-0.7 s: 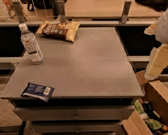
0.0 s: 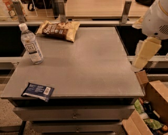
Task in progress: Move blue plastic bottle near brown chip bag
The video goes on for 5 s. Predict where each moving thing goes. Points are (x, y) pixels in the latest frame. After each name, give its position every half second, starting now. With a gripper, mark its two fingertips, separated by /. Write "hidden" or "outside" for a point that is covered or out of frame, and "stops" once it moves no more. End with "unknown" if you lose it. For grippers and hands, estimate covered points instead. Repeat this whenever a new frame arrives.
robot gripper with yellow fingers: (135, 69)/(133, 26) (114, 62)/(112, 22) (93, 54)/(90, 19) (74, 49)/(71, 17) (60, 46)/(57, 19) (52, 52)/(52, 20) (50, 53)/(51, 21) (44, 61)/(48, 29) (36, 64)/(43, 33) (28, 64)/(37, 35) (25, 60)/(33, 37)

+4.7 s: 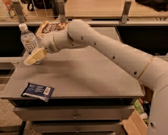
clear plastic bottle with white cap: (32, 45) (31, 45) (31, 44) (33, 42) (43, 37) (52, 33) (56, 28) (58, 26) (58, 28) (58, 30) (58, 30)
robot gripper with yellow fingers: (26, 63)/(35, 36) (24, 58)/(31, 37) (22, 52)/(28, 39) (24, 47)/(28, 39) (34, 42)/(37, 35) (43, 37)/(46, 31) (48, 33)/(51, 27) (50, 31)/(53, 25) (51, 32)/(53, 27) (51, 33)/(53, 28) (50, 34)/(53, 28)

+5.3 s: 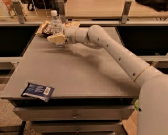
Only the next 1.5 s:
robot gripper with yellow fingers: (48, 39)/(54, 26) (49, 42)/(55, 25) (55, 43)/(63, 25) (62, 44)/(69, 25)

